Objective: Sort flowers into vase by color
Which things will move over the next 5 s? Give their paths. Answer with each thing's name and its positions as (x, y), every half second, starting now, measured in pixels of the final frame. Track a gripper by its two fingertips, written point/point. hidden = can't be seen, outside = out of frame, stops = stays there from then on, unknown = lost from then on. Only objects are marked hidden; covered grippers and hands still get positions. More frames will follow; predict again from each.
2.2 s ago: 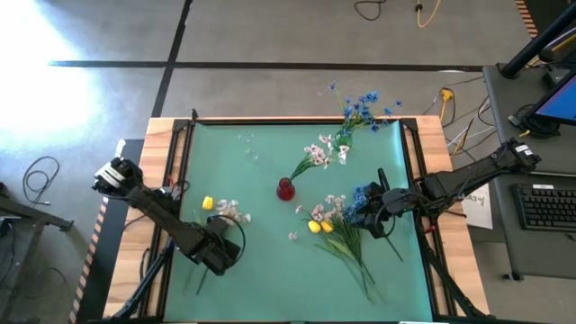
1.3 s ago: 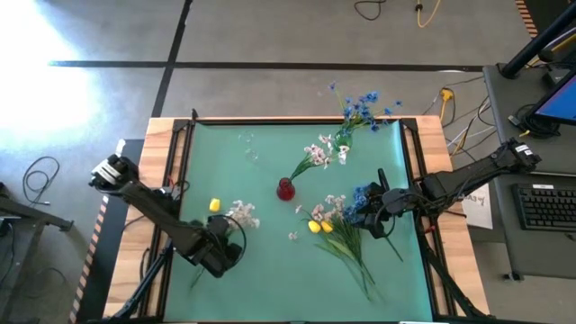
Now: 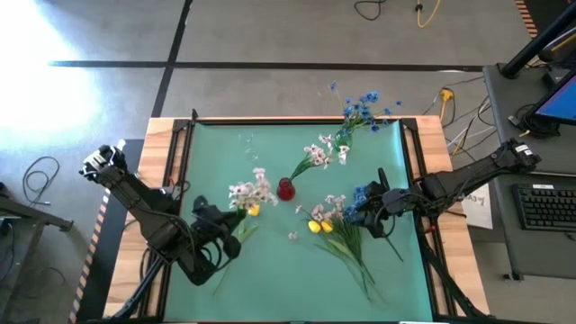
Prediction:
pink blossom sprig: (236, 217) (242, 202) (280, 193) (278, 178) (268, 160) (273, 160) (279, 161) (281, 164) (282, 166) stops
robot's left gripper: (243, 212)/(243, 212) (251, 196)/(251, 196) (282, 197)/(282, 197) (282, 179)/(282, 179) (277, 164)/(277, 164) (285, 164)/(285, 164) (287, 166)/(287, 166) (286, 163)/(288, 168) (285, 164)/(290, 176) (271, 168)/(277, 183) (244, 184)/(251, 198)

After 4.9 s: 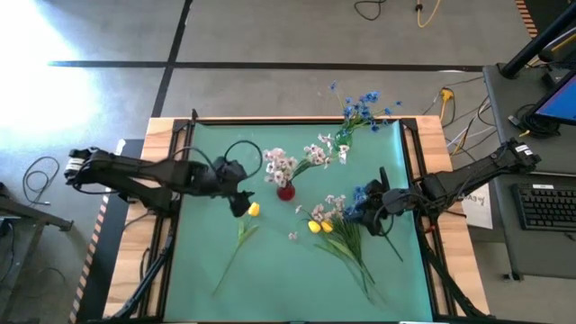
robot's left gripper: (245, 180)/(253, 194) (238, 213)/(246, 227) (234, 222)/(241, 236) (232, 229)/(240, 243) (233, 237)/(239, 251) (234, 239)/(240, 254) (233, 239)/(240, 253) (234, 239)/(242, 253) (234, 242)/(239, 251) (230, 249)/(232, 252) (233, 241)/(238, 250)
robot's right gripper: (351, 220)/(357, 209) (356, 239)/(362, 230) (373, 249)/(382, 238) (379, 241)/(389, 230) (372, 235)/(382, 223) (368, 230)/(377, 217) (364, 226)/(374, 214) stops

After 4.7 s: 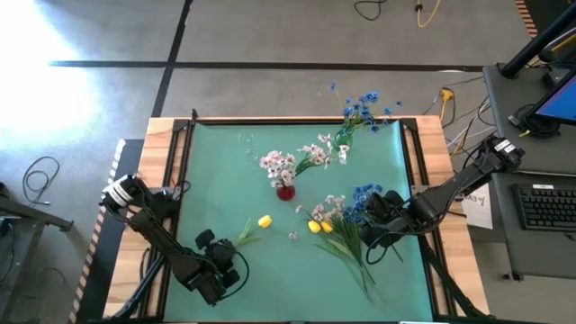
yellow tulip: (235, 247) (235, 247) (235, 245) (237, 243) (236, 230) (224, 183) (224, 142) (225, 109) (229, 94) (238, 91) (248, 92)
robot's left gripper: (229, 249)/(233, 255) (235, 237)/(240, 246) (240, 237)/(244, 243) (243, 242)/(243, 242) (243, 236)/(243, 236) (229, 182)/(229, 182) (228, 139)/(228, 139) (235, 109)/(235, 109) (227, 91)/(227, 91) (246, 92)/(246, 92) (250, 94)/(250, 94)
robot's right gripper: (360, 225)/(369, 213) (360, 226)/(369, 213) (359, 226)/(368, 213) (359, 226)/(368, 213) (357, 227)/(366, 214) (351, 228)/(359, 214) (348, 228)/(356, 214) (346, 227)/(354, 213) stops

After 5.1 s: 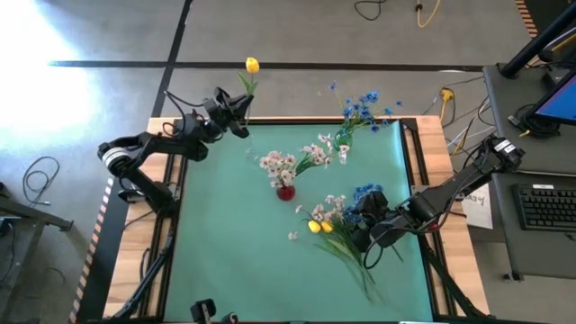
yellow tulip: (249, 93) (249, 93) (249, 92) (249, 93) (251, 110) (253, 121) stops
robot's left gripper: (251, 95)/(251, 95) (251, 94)/(251, 94) (251, 94)/(251, 94) (251, 93)/(252, 96) (251, 93)/(254, 99) (244, 90)/(246, 97) (242, 107)/(242, 117) (245, 157)/(240, 169) (264, 206)/(258, 216) (265, 233)/(261, 241) (252, 238)/(251, 245)
robot's right gripper: (344, 227)/(351, 213) (344, 227)/(351, 213) (344, 227)/(351, 213) (344, 227)/(351, 213) (344, 227)/(351, 213) (344, 227)/(351, 213) (344, 227)/(351, 213) (344, 227)/(351, 213) (345, 232)/(352, 218) (344, 254)/(350, 242) (347, 259)/(356, 245)

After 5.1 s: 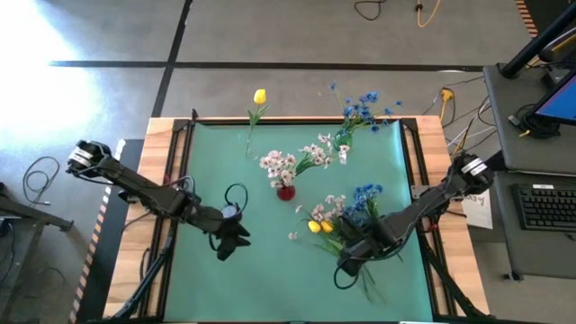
pink blossom sprig with long offshoots: (339, 235) (339, 235) (339, 235) (340, 234) (342, 233) (347, 221) (354, 217) (354, 210) (353, 203) (350, 193) (347, 195)
yellow tulip: (348, 256) (348, 256) (348, 256) (349, 256) (351, 256) (354, 251) (357, 251) (358, 246) stops
robot's left gripper: (249, 237)/(250, 244) (243, 237)/(245, 244) (250, 239)/(251, 246) (253, 231)/(255, 239) (254, 229)/(256, 236) (257, 229)/(259, 236) (257, 229)/(259, 236) (257, 229)/(259, 236) (257, 229)/(259, 236) (268, 232)/(268, 240) (283, 234)/(281, 247)
robot's right gripper: (347, 256)/(357, 242) (348, 247)/(357, 233) (342, 244)/(352, 230) (344, 237)/(349, 231) (347, 231)/(347, 231) (355, 222)/(355, 221) (362, 217)/(362, 217) (363, 205)/(364, 205) (364, 198)/(364, 198) (367, 193)/(367, 192) (361, 198)/(361, 198)

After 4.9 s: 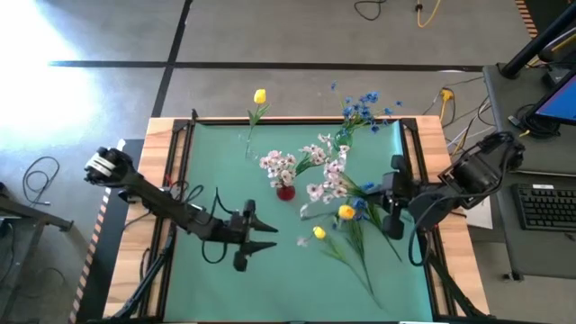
pink blossom sprig with long offshoots: (348, 193) (340, 202) (337, 206) (337, 205) (340, 192) (344, 185) (343, 186) (329, 205) (307, 228) (298, 234) (296, 235)
robot's left gripper: (278, 233)/(277, 244) (310, 223)/(314, 244) (328, 224)/(332, 241) (330, 232)/(330, 233) (329, 237)/(329, 237) (333, 235)/(334, 237) (335, 229)/(338, 244) (307, 220)/(310, 236) (294, 218)/(296, 237) (308, 224)/(310, 244) (313, 222)/(315, 241)
robot's right gripper: (363, 197)/(363, 197) (354, 204)/(354, 203) (351, 206)/(351, 206) (349, 206)/(349, 206) (359, 192)/(359, 191) (363, 187)/(363, 186) (363, 187)/(363, 186) (348, 201)/(348, 201) (316, 226)/(316, 225) (306, 231)/(306, 231) (304, 227)/(304, 227)

